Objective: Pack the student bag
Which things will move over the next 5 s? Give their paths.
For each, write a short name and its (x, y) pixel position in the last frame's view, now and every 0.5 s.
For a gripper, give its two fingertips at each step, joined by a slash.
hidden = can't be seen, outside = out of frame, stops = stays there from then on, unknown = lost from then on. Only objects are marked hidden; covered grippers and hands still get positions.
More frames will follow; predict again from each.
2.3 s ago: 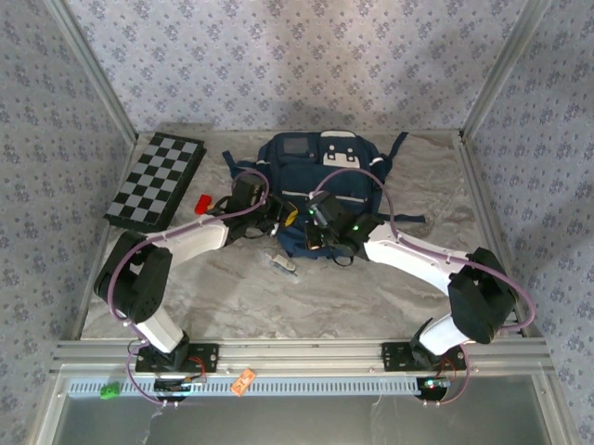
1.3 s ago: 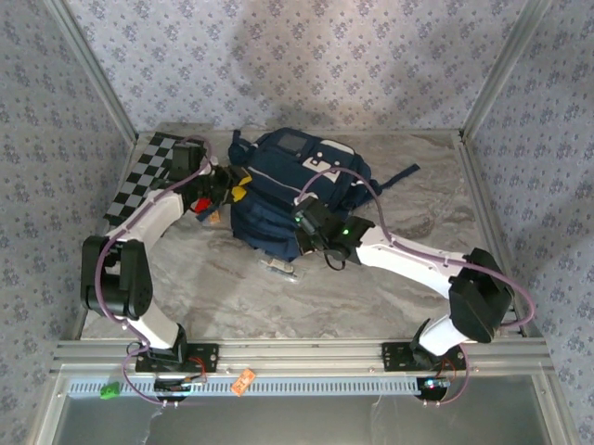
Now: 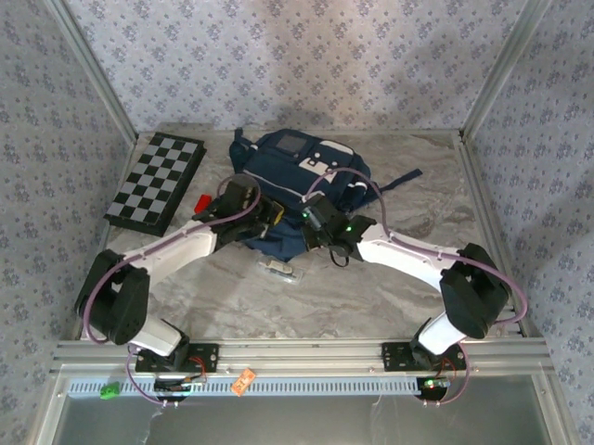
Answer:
navy blue backpack: (295, 191) (286, 194) (282, 195) (279, 195) (279, 195) (282, 198) (314, 197) stops
robot's left gripper: (280, 212)/(280, 211) (256, 210)/(256, 210) (250, 211)/(251, 209) (229, 224)/(243, 209) (233, 216)/(264, 204) (251, 214)/(282, 207) (266, 189)/(298, 187) (276, 221)/(309, 215) (279, 227)/(312, 218) (281, 224)/(312, 212) (264, 229)/(289, 215)
robot's right gripper: (313, 229)/(313, 229) (330, 213)/(330, 213) (324, 206)/(327, 206) (298, 186)/(314, 187) (298, 196)/(302, 197) (311, 196)/(311, 196) (327, 200)/(327, 200) (325, 200)/(325, 200) stops

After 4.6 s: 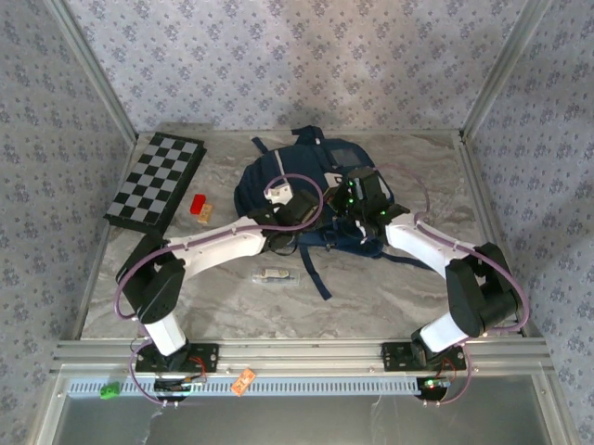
robot's left gripper: (282, 224)/(312, 211) (256, 231)/(281, 217) (279, 218)/(311, 204) (280, 222)/(311, 210) (280, 221)/(312, 209) (259, 223)/(285, 211) (259, 207)/(287, 204) (263, 199)/(286, 206) (274, 205)/(286, 211) (281, 208)/(281, 208) (286, 208)/(286, 208)

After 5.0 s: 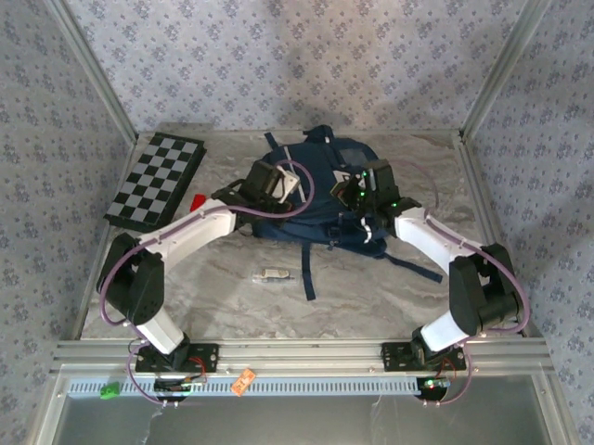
robot's left gripper: (286, 209)/(286, 209) (333, 219)/(333, 219) (333, 220)/(333, 220) (333, 221)/(333, 221) (332, 222)/(332, 222) (309, 217)/(309, 217) (306, 216)/(306, 216) (334, 223)/(334, 223) (330, 224)/(330, 224) (296, 218)/(296, 218) (282, 206)/(282, 206)
robot's right gripper: (335, 191)/(335, 191) (352, 176)/(361, 190) (347, 204)/(353, 217) (351, 196)/(357, 210) (341, 206)/(342, 209) (343, 209)/(344, 209) (362, 190)/(364, 193) (357, 199)/(363, 210) (349, 205)/(349, 205) (351, 203)/(352, 203) (344, 200)/(344, 201)

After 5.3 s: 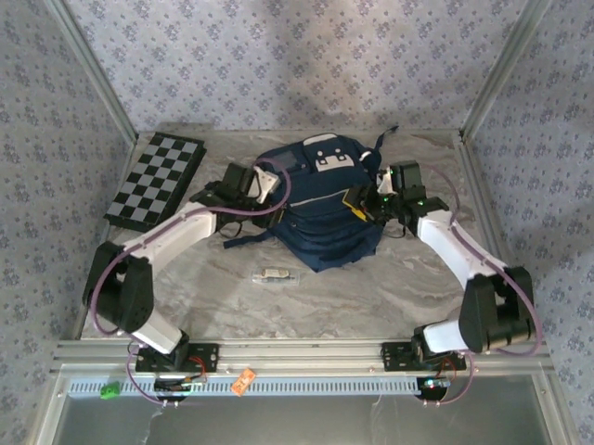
clear plastic stationery case: (276, 275) (276, 275) (276, 275) (276, 277) (273, 280) (281, 277) (314, 261) (363, 237) (367, 235) (365, 223) hidden
robot's left gripper: (266, 208)/(278, 214) (235, 237)/(255, 235) (214, 254)/(235, 246) (207, 256)/(229, 246) (206, 257)/(229, 247) (205, 256)/(228, 246) (220, 213)/(246, 212) (289, 207)/(308, 226) (303, 193)/(311, 201) (318, 194)/(319, 195) (332, 200)/(334, 200)
robot's right gripper: (344, 200)/(352, 208) (292, 271)/(312, 261) (273, 286)/(291, 262) (275, 293)/(288, 271) (277, 293)/(287, 278) (282, 293)/(291, 281) (310, 268)/(323, 259) (364, 251)/(381, 250) (366, 248)/(382, 248) (359, 236)/(373, 239) (350, 208)/(367, 214)

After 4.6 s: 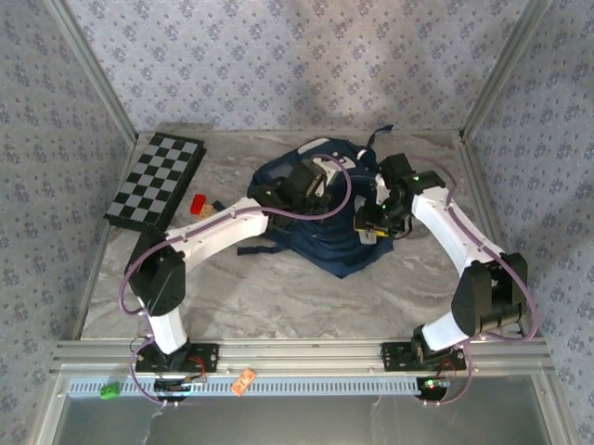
navy blue backpack: (325, 204) (327, 205) (330, 206) (332, 207) (332, 207) (333, 207) (336, 204) (339, 204) stops
robot's left gripper: (324, 198)/(325, 199) (332, 200)/(334, 200) (333, 201)/(334, 201) (333, 201)/(335, 201) (293, 200)/(309, 193) (302, 213)/(311, 205) (324, 205)/(325, 205) (334, 208)/(334, 208) stops
robot's right gripper: (359, 228)/(373, 231) (347, 205)/(364, 212) (346, 212)/(354, 216) (347, 205)/(355, 209) (359, 224)/(375, 230) (351, 227)/(364, 231) (368, 211)/(386, 217) (346, 234)/(361, 237) (348, 225)/(365, 232) (339, 225)/(359, 233) (348, 227)/(361, 232)

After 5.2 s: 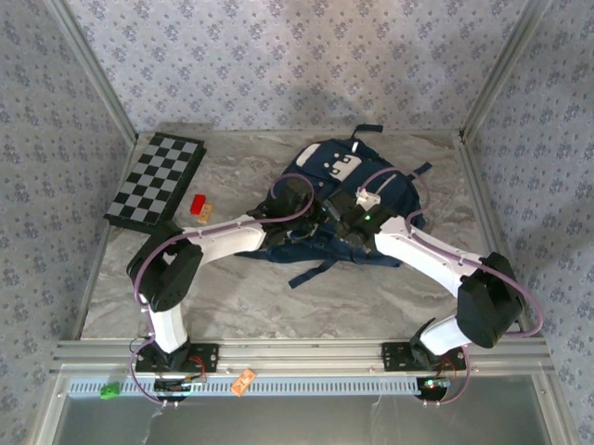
navy blue backpack: (343, 206) (339, 204) (335, 201) (331, 199) (331, 201) (330, 202) (327, 204) (326, 204) (326, 210) stops
robot's left gripper: (332, 210)/(332, 210) (328, 210)/(328, 210) (318, 204)/(318, 204) (295, 187)/(299, 182) (287, 213)/(297, 199) (300, 209)/(300, 209) (286, 203)/(286, 202) (281, 183)/(286, 178) (268, 198)/(280, 185) (298, 218)/(304, 211) (287, 205)/(287, 205)
robot's right gripper: (352, 228)/(361, 231) (353, 231)/(355, 231) (364, 228)/(364, 228) (313, 231)/(313, 231) (306, 229)/(306, 229) (308, 230)/(308, 230) (346, 232)/(346, 232) (338, 237)/(339, 237) (323, 245)/(323, 245) (322, 246)/(322, 246) (337, 238)/(337, 238)

